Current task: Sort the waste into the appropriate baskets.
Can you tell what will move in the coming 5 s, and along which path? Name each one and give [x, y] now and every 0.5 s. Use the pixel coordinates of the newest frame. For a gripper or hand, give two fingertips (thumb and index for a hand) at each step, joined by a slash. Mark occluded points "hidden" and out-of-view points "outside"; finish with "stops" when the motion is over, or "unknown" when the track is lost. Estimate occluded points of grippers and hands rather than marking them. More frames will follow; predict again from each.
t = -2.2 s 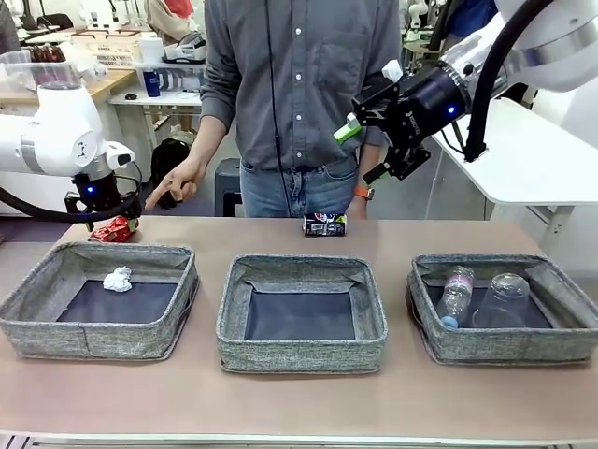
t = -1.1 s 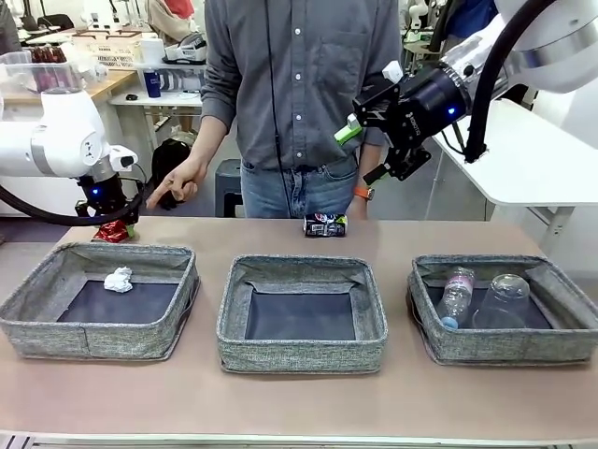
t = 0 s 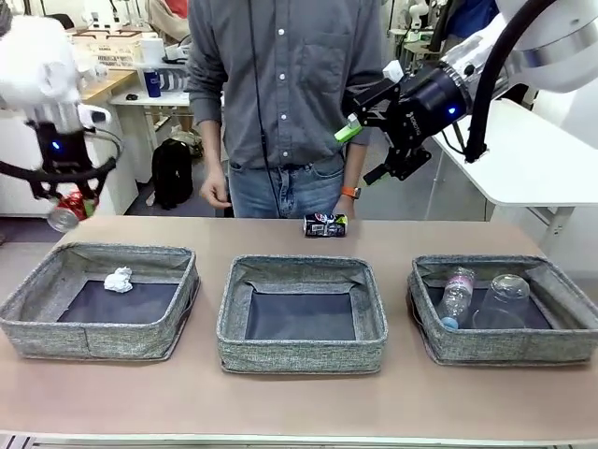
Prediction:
red soda can: [72, 210] [29, 149] [34, 152] [96, 130] [231, 96] [320, 97] [340, 100] [303, 59] [282, 38] [286, 46] [290, 51]
hand on the left: [225, 200]/[230, 206] [220, 220]/[214, 230] [218, 219]/[213, 230] [221, 218]/[216, 229] [237, 219]/[231, 230] [246, 219]/[241, 230] [249, 219]/[243, 231] stops
hand on the right: [333, 219]/[338, 230] [318, 218]/[323, 229] [320, 217]/[326, 228] [324, 217]/[330, 228] [336, 218]/[342, 229] [345, 220]/[351, 231] stops
robot's left gripper: [88, 215]/[73, 215] [51, 159]/[28, 161] [54, 163]/[30, 165] [121, 138]/[97, 145] [259, 105]/[234, 114] [353, 102]/[332, 111] [357, 95]/[336, 104] [316, 68]/[293, 76] [309, 56]/[286, 64] stops
robot's right gripper: [364, 182]/[337, 142] [364, 182]/[337, 142] [364, 182]/[337, 142] [420, 152]/[391, 109] [537, 135]/[511, 79] [516, 140]/[487, 87] stops

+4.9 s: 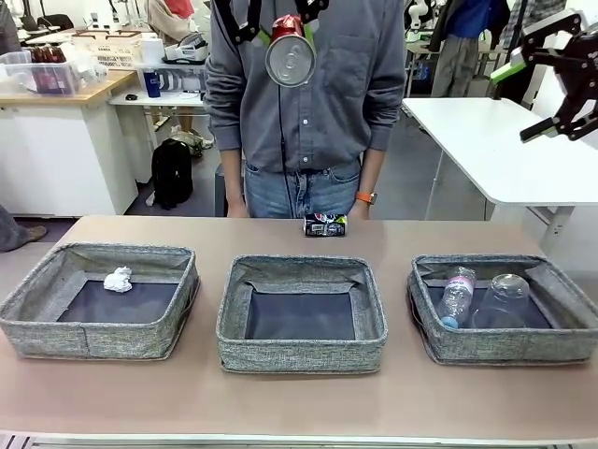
red soda can: [290, 51] [290, 51] [290, 51] [292, 62] [306, 115] [313, 189] [312, 245] [315, 268] [324, 299] stops
hand on the left: [249, 220]/[244, 231] [262, 213]/[253, 230] [275, 206]/[261, 229] [285, 200]/[268, 228] [283, 201]/[265, 229] [279, 202]/[264, 229] [276, 202]/[264, 229] [274, 202]/[263, 229] [267, 195]/[255, 219] [251, 193]/[239, 211] [230, 211]/[222, 225]
hand on the right: [348, 223]/[353, 233] [347, 222]/[353, 232] [347, 221]/[353, 232] [347, 221]/[352, 231] [347, 221]/[352, 231] [346, 221]/[352, 232] [346, 222]/[351, 232] [345, 222]/[351, 232] [341, 221]/[347, 232] [332, 221]/[338, 231] [325, 220]/[330, 231]
robot's left gripper: [311, 57]/[288, 65] [311, 57]/[288, 65] [311, 57]/[288, 65] [311, 57]/[288, 65] [319, 95]/[298, 103] [328, 200]/[310, 209] [325, 245]/[309, 251] [332, 239]/[301, 250] [337, 233]/[288, 248] [320, 187]/[268, 206] [211, 74]/[183, 131]

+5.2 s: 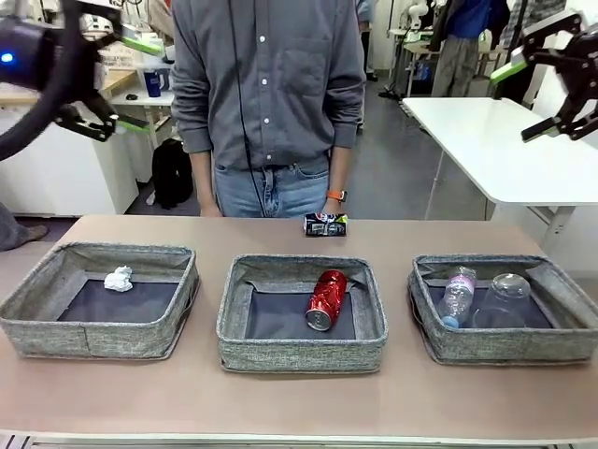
hand on the left: [221, 219]/[216, 230] [222, 220]/[217, 231] [236, 220]/[231, 231] [249, 219]/[243, 230] [252, 216]/[246, 229] stops
hand on the right: [321, 220]/[327, 231] [322, 219]/[328, 230] [333, 219]/[338, 230] [337, 217]/[343, 229] [331, 202]/[339, 216] [317, 167]/[328, 191] [308, 172]/[327, 198] stops
robot's left gripper: [156, 57]/[148, 125] [88, 98]/[98, 167] [102, 81]/[109, 150] stops
robot's right gripper: [518, 138]/[489, 85] [518, 138]/[489, 85] [518, 138]/[489, 84] [518, 138]/[489, 84] [518, 138]/[489, 84] [518, 138]/[489, 84] [518, 138]/[489, 84] [493, 158]/[447, 141] [400, 183]/[373, 199] [404, 176]/[375, 191] [379, 187]/[359, 204]

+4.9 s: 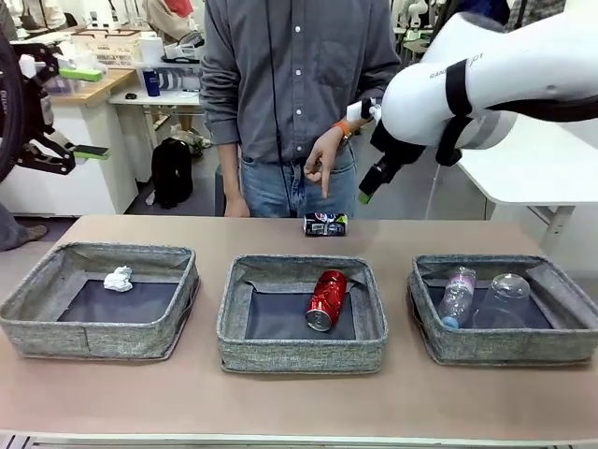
black soda can: [325, 224] [325, 224] [325, 224] [325, 224] [325, 224] [325, 224] [325, 227] [325, 229] [333, 220] [360, 186] [357, 190]
hand on the left: [249, 213]/[243, 226] [249, 214]/[242, 227] [248, 215]/[242, 227] [247, 214]/[241, 227] [248, 215]/[242, 227] [247, 215]/[241, 227] [246, 215]/[241, 227] [245, 215]/[240, 227] [241, 216]/[235, 228] [228, 219]/[223, 230] [219, 219]/[214, 230]
hand on the right: [306, 171]/[325, 197] [305, 172]/[325, 199] [304, 173]/[324, 200] [303, 173]/[323, 199] [303, 175]/[321, 200] [302, 175]/[321, 201] [301, 175]/[319, 201] [300, 176]/[317, 201] [303, 184]/[318, 206] [321, 218]/[328, 226] [324, 220]/[330, 230]
robot's right gripper: [384, 183]/[362, 200] [374, 206]/[361, 222] [363, 206]/[355, 224] [348, 207]/[341, 224] [339, 219]/[335, 234] [333, 225]/[330, 236] [330, 233]/[330, 236] [330, 232]/[329, 237] [334, 222]/[332, 227] [374, 191]/[364, 196] [370, 196]/[358, 203]

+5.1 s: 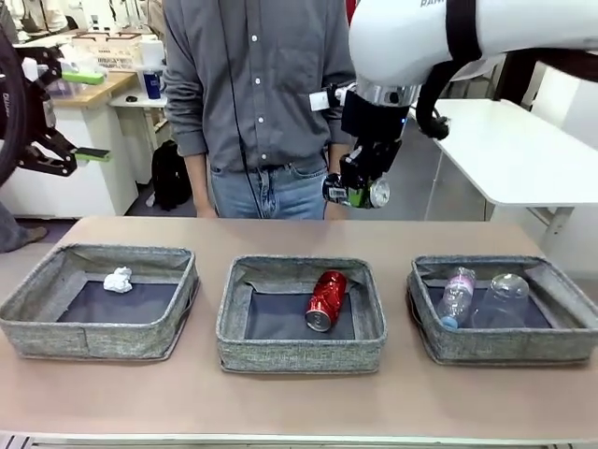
black soda can: [356, 191] [338, 149] [320, 107] [303, 65] [302, 68] [302, 68] [302, 68] [302, 68] [299, 90] [302, 150] [312, 212]
hand on the left: [218, 219]/[212, 230] [223, 220]/[217, 231] [228, 220]/[223, 231] [233, 221]/[228, 232] [237, 221]/[233, 233] [241, 221]/[237, 232] [245, 220]/[239, 231] stops
hand on the right: [325, 221]/[331, 231] [329, 222]/[335, 232] [333, 223]/[338, 233] [336, 224]/[342, 234] [341, 223]/[347, 234] [339, 217]/[347, 228] [308, 189]/[301, 212] [285, 200]/[295, 230] stops
robot's right gripper: [368, 196]/[356, 202] [297, 163]/[276, 166] [315, 99]/[291, 103] [318, 78]/[293, 83] [317, 82]/[293, 87] [317, 82]/[293, 87] [317, 82]/[293, 87] [317, 82]/[293, 87] [318, 87]/[293, 92] [311, 161]/[290, 165] [318, 222]/[299, 225]

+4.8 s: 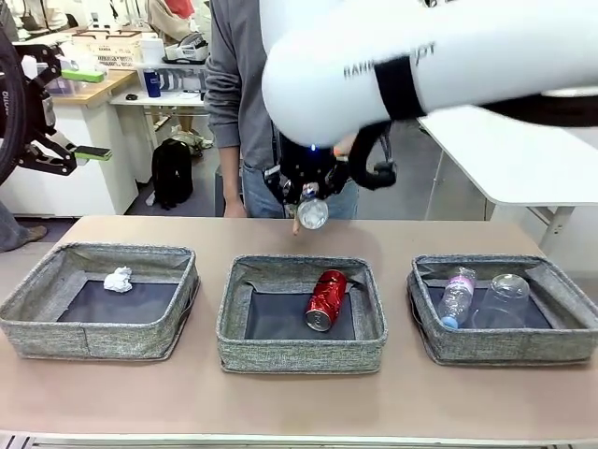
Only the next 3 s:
black soda can: [311, 208] [312, 218] [282, 268] [266, 303] [270, 311] stops
hand on the left: [247, 216]/[241, 228] [246, 215]/[240, 227] [246, 215]/[240, 227] [244, 216]/[238, 228] [234, 218]/[228, 230] [221, 220]/[216, 231] [218, 220]/[212, 231]
hand on the right: [283, 203]/[295, 235] [282, 203]/[293, 234] [284, 204]/[295, 234] [289, 201]/[299, 227] [309, 203]/[311, 216] [331, 220]/[336, 231] [327, 222]/[333, 232]
robot's right gripper: [319, 211]/[299, 214] [318, 223]/[299, 225] [324, 222]/[291, 226] [334, 218]/[284, 225] [337, 185]/[279, 169] [416, 107]/[383, 37] [420, 195]/[394, 137]

